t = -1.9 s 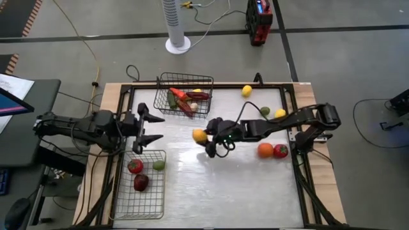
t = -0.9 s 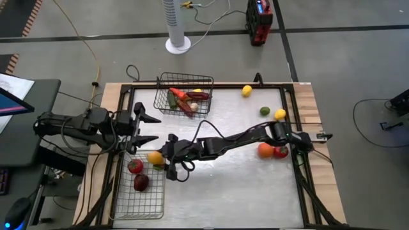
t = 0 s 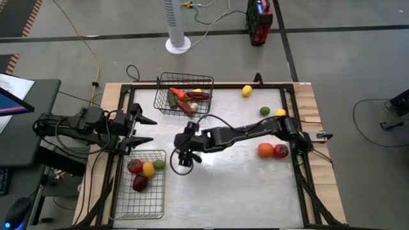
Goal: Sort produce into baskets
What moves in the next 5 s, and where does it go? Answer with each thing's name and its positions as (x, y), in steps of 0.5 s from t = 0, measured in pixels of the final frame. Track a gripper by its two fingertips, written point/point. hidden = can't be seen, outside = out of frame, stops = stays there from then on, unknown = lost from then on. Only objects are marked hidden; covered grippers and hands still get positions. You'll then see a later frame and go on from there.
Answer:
orange: (265, 150) (265, 150) (265, 150) (265, 150) (266, 150) (268, 150) (249, 151) (231, 151) (192, 156) (162, 166) (158, 172)
robot's right gripper: (175, 151)/(179, 136) (211, 129)/(216, 116) (234, 133)/(242, 121) (250, 147)/(259, 135) (258, 153)/(267, 139) (261, 155)/(270, 142) (263, 157)/(271, 146) (232, 155)/(239, 145) (185, 161)/(188, 146) (156, 174)/(155, 157) (152, 173)/(151, 155)

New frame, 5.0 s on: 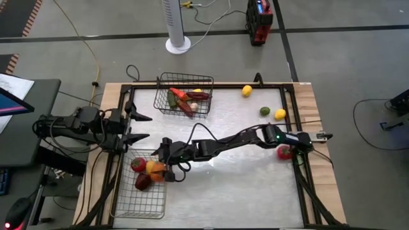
orange: (158, 172) (145, 201) (139, 203) (134, 201) stops
red tomato: (284, 152) (285, 152) (286, 152) (285, 153) (285, 153) (285, 153) (285, 154) (286, 154) (245, 160) (194, 166) (170, 167)
robot's right gripper: (152, 173)/(151, 155) (154, 163)/(155, 145) (176, 150)/(178, 131) (232, 153)/(235, 137) (274, 156)/(283, 143) (283, 158)/(290, 142) (287, 162)/(288, 145) (289, 160)/(290, 145) (263, 165)/(268, 151) (192, 175)/(196, 161) (163, 173)/(164, 157)

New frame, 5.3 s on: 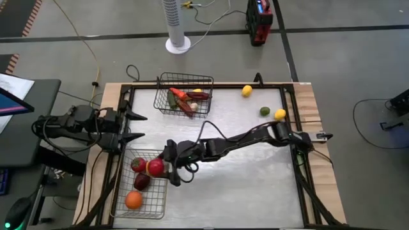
red tomato: (156, 167) (149, 189) (149, 191) stops
robot's right gripper: (155, 177)/(154, 160) (161, 170)/(162, 152) (195, 136)/(201, 121) (216, 113)/(227, 102) (231, 104)/(243, 97) (247, 104)/(260, 97) (257, 113)/(269, 105) (259, 112)/(272, 105) (257, 117)/(269, 111) (257, 116)/(267, 111) (238, 125)/(246, 119)

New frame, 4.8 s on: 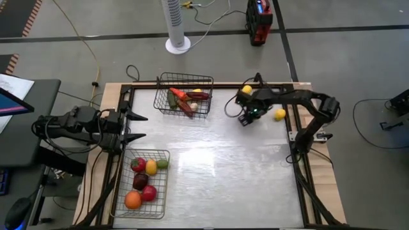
green lime: hidden (210, 136) (168, 155) (157, 163) (160, 177) (161, 181) stops
yellow lemon: (247, 91) (247, 91) (247, 91) (247, 91) (247, 91) (247, 91) (247, 91) (247, 91) (246, 92) (244, 96) (241, 103)
robot's right gripper: (251, 120)/(259, 115) (208, 138)/(214, 131) (166, 161)/(168, 149) (151, 173)/(151, 160) (152, 174)/(153, 158) (185, 147)/(190, 132) (225, 123)/(236, 113) (235, 96)/(248, 93) (238, 88)/(252, 87) (238, 93)/(251, 91) (234, 103)/(244, 100)

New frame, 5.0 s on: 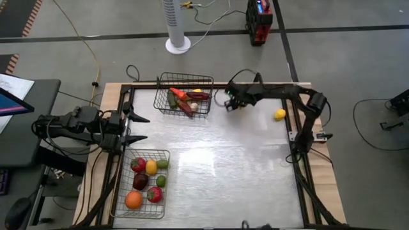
yellow lemon: (241, 103) (205, 131) (174, 156) (163, 167) (156, 175) (151, 181) stops
robot's right gripper: (234, 103)/(244, 100) (198, 133)/(206, 127) (168, 161)/(171, 149) (154, 175)/(155, 163) (156, 170)/(159, 154) (182, 152)/(189, 137) (220, 138)/(227, 124) (244, 127)/(256, 117) (265, 119)/(280, 118) (270, 110)/(284, 113) (273, 112)/(286, 116)

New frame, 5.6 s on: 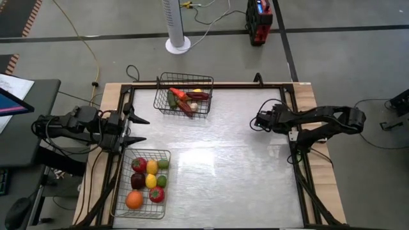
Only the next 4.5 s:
yellow lemon: hidden (234, 121) (196, 143) (166, 161) (160, 169) stops
robot's left gripper: (150, 124)/(147, 138) (150, 123)/(147, 138) (150, 122)/(147, 137) (150, 123)/(147, 137) (150, 120)/(148, 135) (148, 113)/(149, 127) (148, 108)/(152, 121) (147, 116)/(148, 129) (154, 126)/(153, 139) (154, 125)/(154, 138)
robot's right gripper: (273, 112)/(283, 114) (232, 124)/(239, 120) (201, 140)/(205, 131) (166, 169)/(166, 158) (160, 172)/(160, 157) (172, 155)/(175, 137) (201, 136)/(207, 121) (221, 131)/(227, 117) (234, 131)/(238, 119) (246, 120)/(251, 109)

